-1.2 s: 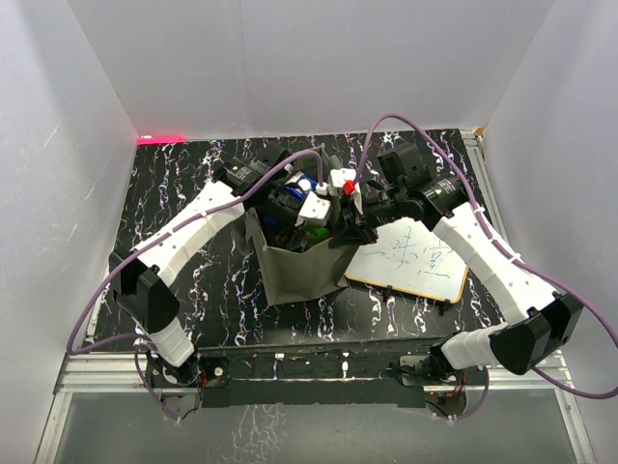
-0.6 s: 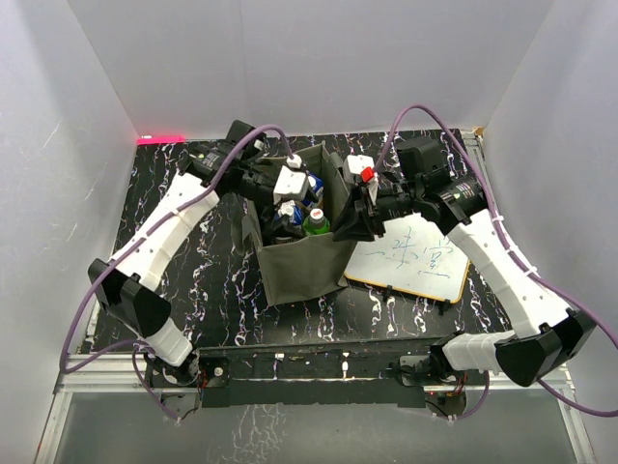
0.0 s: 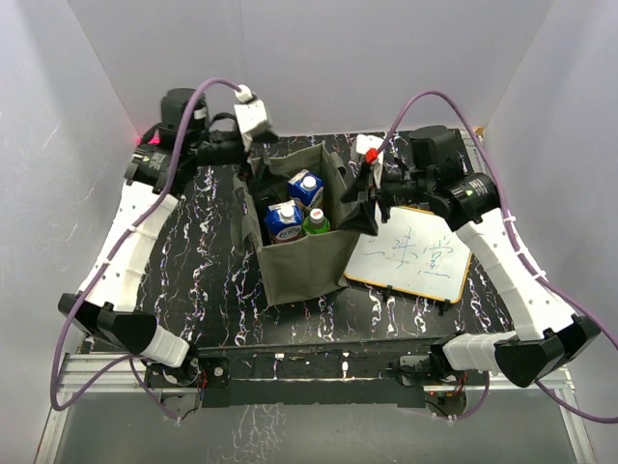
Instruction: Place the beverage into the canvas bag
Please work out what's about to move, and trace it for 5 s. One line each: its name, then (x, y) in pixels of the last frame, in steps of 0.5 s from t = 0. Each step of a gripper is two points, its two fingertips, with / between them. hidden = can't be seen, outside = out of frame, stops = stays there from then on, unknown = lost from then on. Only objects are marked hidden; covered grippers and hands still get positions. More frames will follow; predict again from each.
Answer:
robot's left gripper: (279, 140)/(290, 175) (163, 106)/(201, 118) (158, 123)/(196, 127) (158, 129)/(195, 131) (160, 132)/(197, 134) (156, 144)/(194, 146) (143, 141)/(183, 142) (143, 141)/(183, 144) (144, 143)/(183, 147) stops
robot's right gripper: (337, 223)/(340, 199) (385, 164)/(409, 146) (391, 156)/(425, 141) (391, 152)/(426, 141) (401, 147)/(438, 138) (412, 152)/(450, 142) (413, 156)/(452, 144) (413, 164)/(451, 152) (420, 158)/(459, 146) stops

